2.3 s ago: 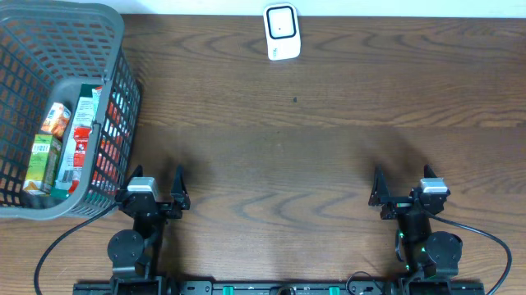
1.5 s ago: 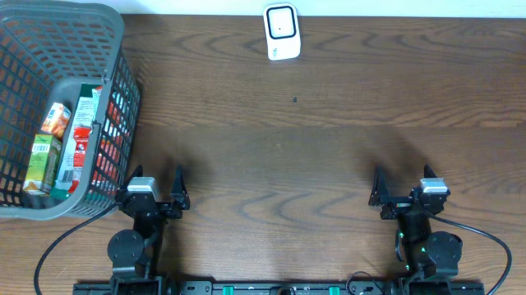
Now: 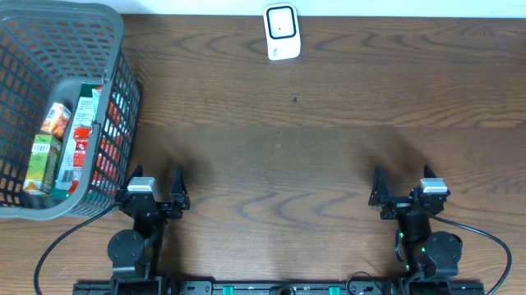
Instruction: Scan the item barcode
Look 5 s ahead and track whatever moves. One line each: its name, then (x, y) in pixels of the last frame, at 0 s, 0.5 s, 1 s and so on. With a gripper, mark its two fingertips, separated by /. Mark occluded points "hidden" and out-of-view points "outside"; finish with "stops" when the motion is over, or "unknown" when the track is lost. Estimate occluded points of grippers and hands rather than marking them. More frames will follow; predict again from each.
robot's left gripper: (143, 159)/(182, 164) (143, 159)/(182, 164) (143, 159)/(182, 164) (143, 159)/(182, 164) (141, 159)/(184, 164) (143, 160)/(186, 165) (116, 148)/(168, 152) (87, 34)/(146, 31) outside/(44, 60) (17, 122)/(61, 99) (49, 145)/(86, 124)

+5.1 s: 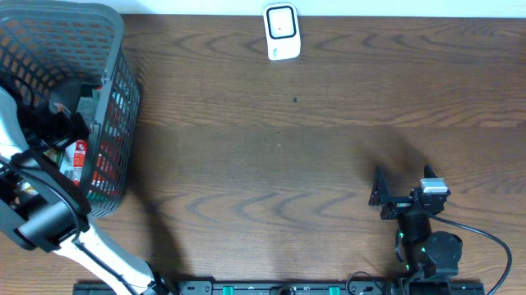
red snack packet: (93, 141) (93, 141) (93, 141) (80, 136) (55, 116) (62, 86) (131, 89) (180, 112) (229, 134) (243, 138) (248, 138)
robot's left gripper: (55, 150)/(91, 129) (70, 151)/(100, 133) (81, 151)/(104, 136) (90, 138)/(95, 135) (35, 78)/(37, 77) (2, 43)/(4, 42) (156, 50)/(157, 50) (263, 83)/(264, 83) (238, 91)/(264, 97) (225, 105)/(252, 113) (239, 121)/(252, 124)

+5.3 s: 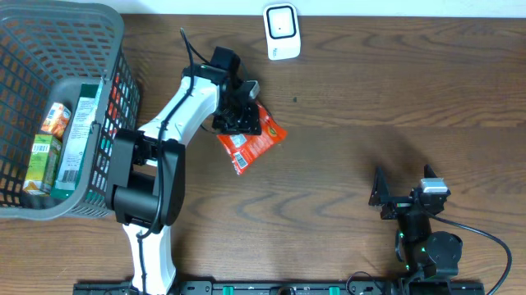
red snack packet: (251, 138) (261, 140) (256, 150) (266, 151) (281, 151) (296, 154) (307, 158) (307, 159) (315, 163) (321, 165) (321, 165)
robot's left gripper: (255, 121)/(267, 122) (259, 123)/(275, 126) (257, 137)/(273, 139) (268, 138)/(279, 139) (290, 139)/(301, 139) (298, 137)/(308, 136) (311, 129)/(322, 128) (284, 123)/(287, 123) (284, 150)/(291, 150) (274, 145)/(288, 146) (256, 105)/(278, 109)

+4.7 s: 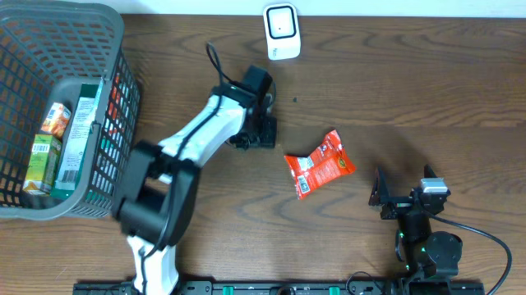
robot's left gripper: (267, 134)/(283, 135) (243, 101)/(269, 106) (234, 103)/(264, 110) (235, 106)/(264, 112) (237, 111)/(265, 116) (235, 110)/(263, 114) (239, 106)/(266, 110) (289, 128)/(306, 134) (289, 147)/(305, 154) (300, 151)/(316, 159) (301, 149)/(317, 157)
robot's right gripper: (378, 169)/(422, 167) (377, 167)/(414, 168) (381, 156)/(421, 161) (348, 146)/(354, 149) (313, 151)/(313, 151) (302, 154)/(306, 155) (310, 148)/(325, 152) (322, 176)/(337, 183) (320, 174)/(330, 179) (321, 166)/(333, 171) (329, 157)/(342, 162)

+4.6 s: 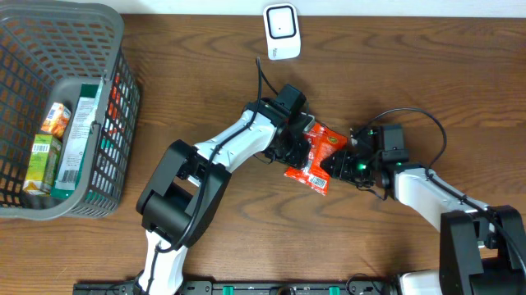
red snack packet: (316, 157) (318, 157) (318, 155) (327, 154) (336, 154) (339, 154) (342, 155) (362, 157) (373, 158) (384, 155) (384, 154)
robot's left gripper: (301, 150)/(317, 158) (302, 149)/(318, 157) (303, 147)/(318, 155) (286, 128)/(304, 136) (280, 115)/(299, 123) (251, 110)/(276, 115) (232, 110)/(259, 113) stops
robot's right gripper: (322, 164)/(334, 169) (328, 159)/(341, 164) (320, 159)/(334, 161) (332, 157)/(334, 157) (380, 153)/(386, 154) (325, 150)/(333, 149) (315, 160)/(324, 159) (342, 155)/(354, 154) (332, 163)/(342, 162) (354, 174)/(369, 174) (328, 165)/(340, 165)

